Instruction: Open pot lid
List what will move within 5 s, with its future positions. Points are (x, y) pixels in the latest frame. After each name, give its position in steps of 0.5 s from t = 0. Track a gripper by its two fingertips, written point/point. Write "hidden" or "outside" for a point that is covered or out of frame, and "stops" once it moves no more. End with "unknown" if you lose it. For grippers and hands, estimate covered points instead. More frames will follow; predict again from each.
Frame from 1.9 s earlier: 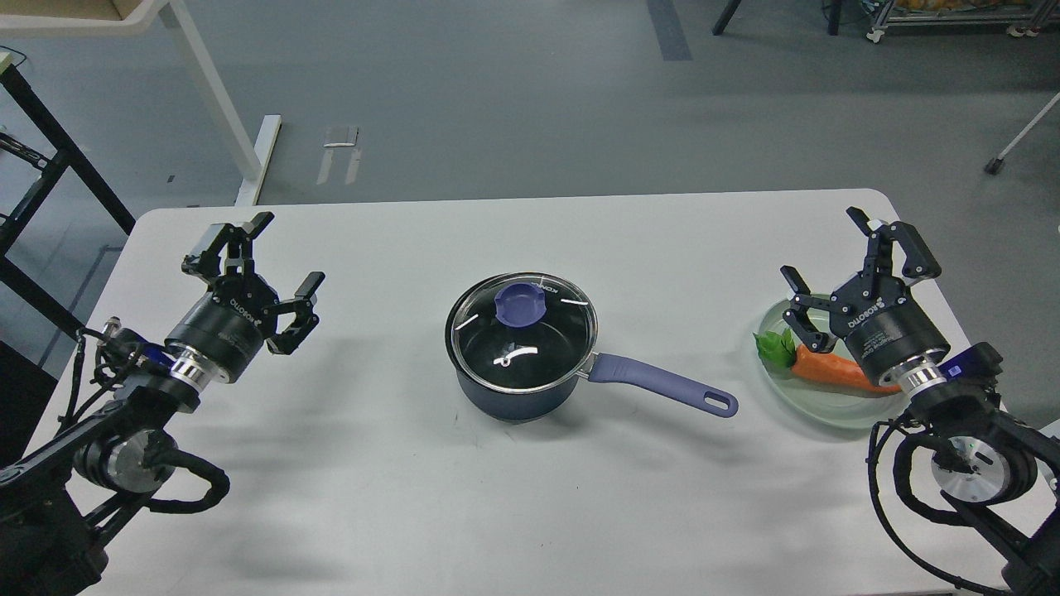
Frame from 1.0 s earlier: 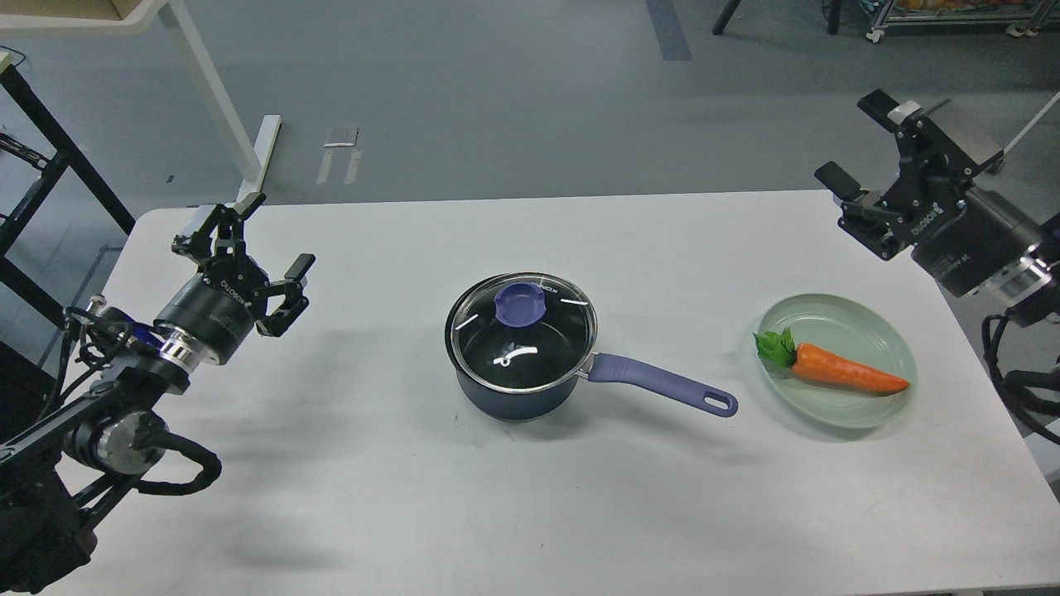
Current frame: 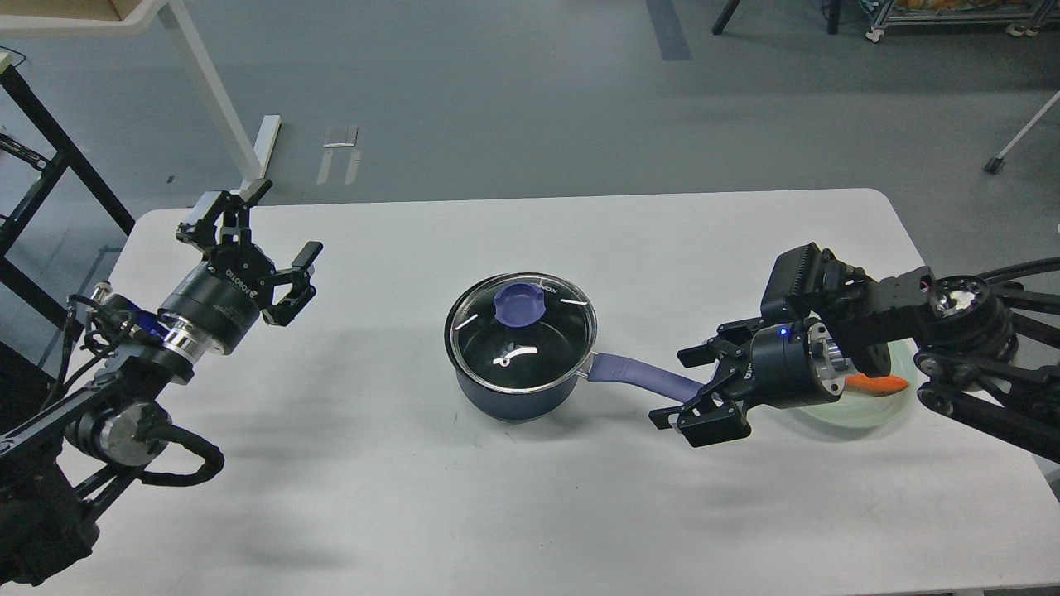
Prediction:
glass pot lid with blue knob: (520, 333) (520, 333) (520, 333) (520, 333) (520, 333) (520, 333) (520, 333) (515, 321) (423, 281) (308, 347) (250, 396)
robot's left gripper: (262, 184)/(310, 240) (263, 183)/(311, 239) (272, 179)/(319, 237) (483, 190)/(457, 197) (564, 310)/(533, 253) (557, 319)/(526, 264) (542, 337)/(517, 293) (535, 318)/(523, 297) (429, 263)/(415, 241) (302, 343)/(285, 323) (265, 389)/(247, 369)
robot's right gripper: (658, 416)/(684, 361) (653, 416)/(669, 381) stops

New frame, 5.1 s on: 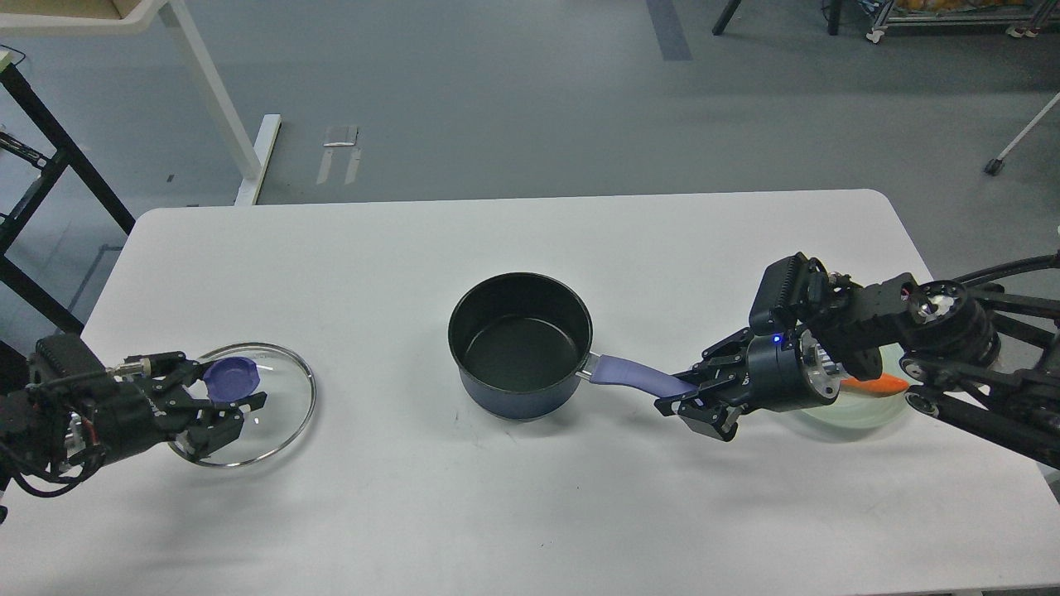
glass pot lid with blue knob: (240, 404) (237, 411) (234, 418) (235, 426) stops
robot's left gripper: (257, 393)/(238, 373) (250, 408)/(228, 385) (250, 419)/(220, 389) (249, 432)/(207, 390) (251, 410)/(204, 373) (252, 290)/(203, 287) (164, 121)/(194, 188) (166, 118)/(215, 183) (171, 118)/(220, 184) (183, 118)/(232, 183) (224, 147)/(270, 210)
robot's right gripper: (663, 406)/(673, 384) (662, 406)/(672, 384) (661, 406)/(672, 384) (661, 406)/(672, 383) (662, 405)/(672, 382) (664, 404)/(674, 381) (663, 405)/(674, 382) (662, 415)/(680, 375) (664, 350)/(697, 306) (758, 128)/(756, 178) (856, 162)/(797, 219)

